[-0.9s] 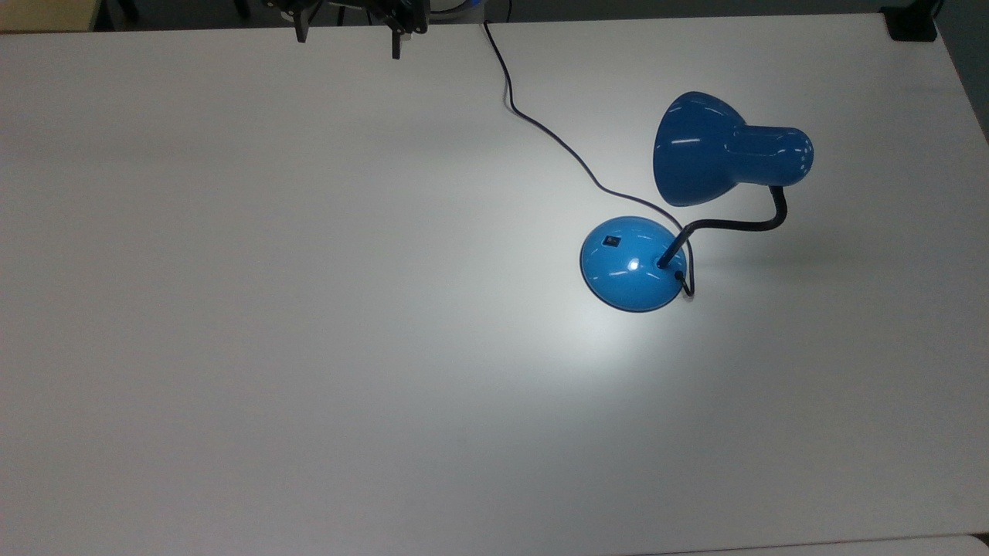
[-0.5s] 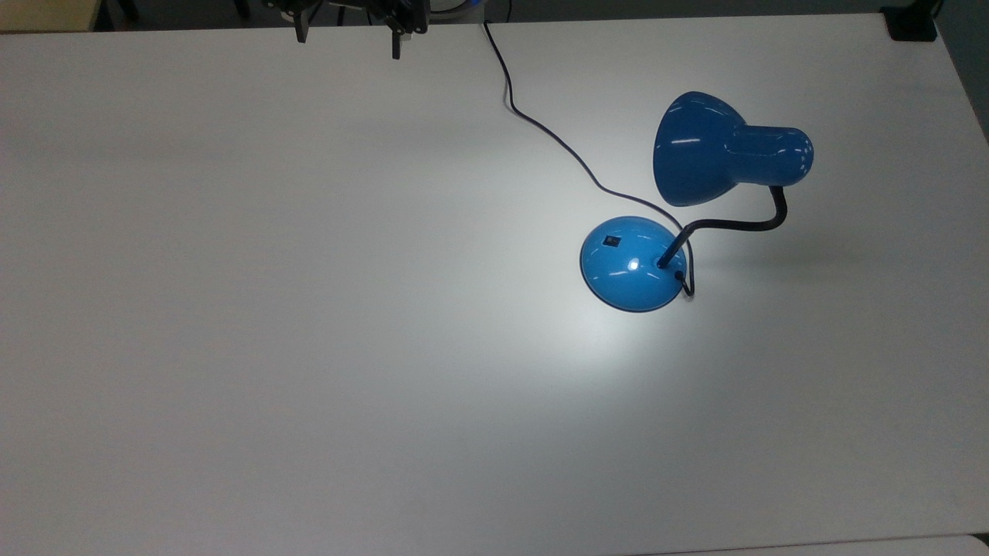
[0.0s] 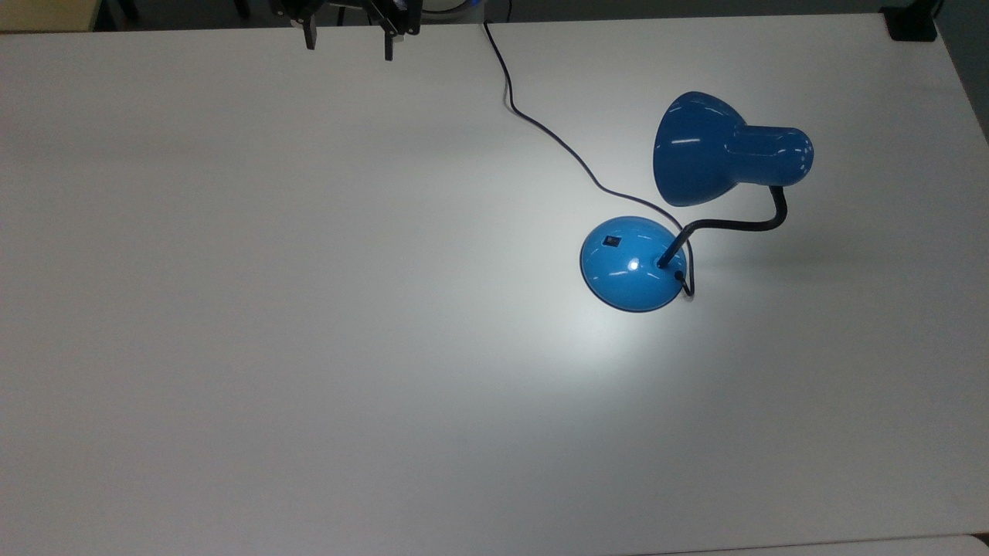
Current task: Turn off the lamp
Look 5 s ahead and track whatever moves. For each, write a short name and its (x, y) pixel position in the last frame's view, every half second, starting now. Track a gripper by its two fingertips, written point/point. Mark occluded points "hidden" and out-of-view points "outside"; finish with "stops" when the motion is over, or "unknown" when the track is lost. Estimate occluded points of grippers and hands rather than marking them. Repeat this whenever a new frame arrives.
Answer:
gripper: (316, 42)/(388, 53) (354, 56)/(357, 56) (391, 76)/(392, 76) (490, 131)/(491, 131) (554, 189)/(554, 188) (590, 218)/(591, 218) (602, 238)/(602, 238) (612, 240)/(613, 240) (610, 241)/(611, 241) (605, 243)/(605, 243) (596, 242)/(596, 241)

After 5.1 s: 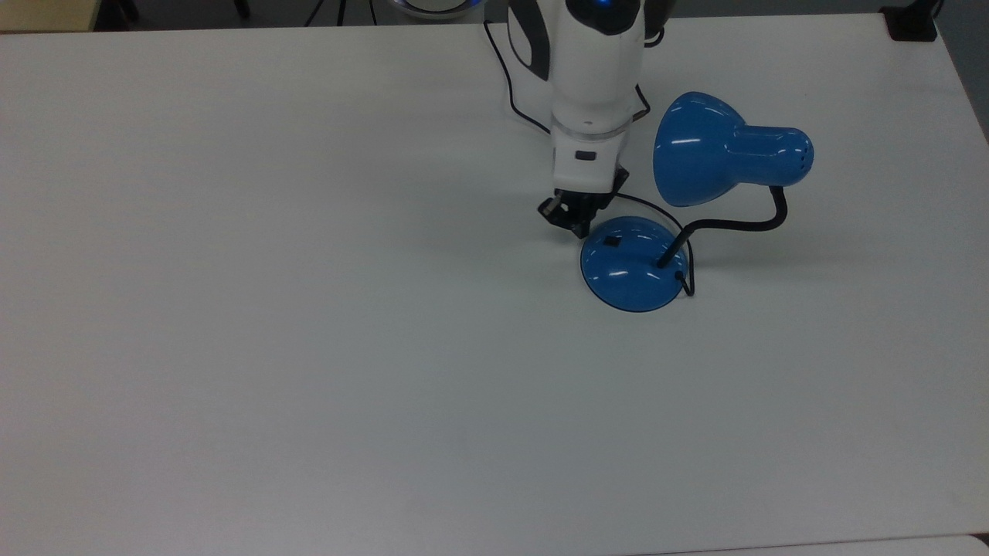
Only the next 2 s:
gripper: (579, 238)/(579, 238) (500, 198)/(500, 198) (447, 127)/(447, 127) (364, 58)/(398, 63) (321, 45)/(405, 59)

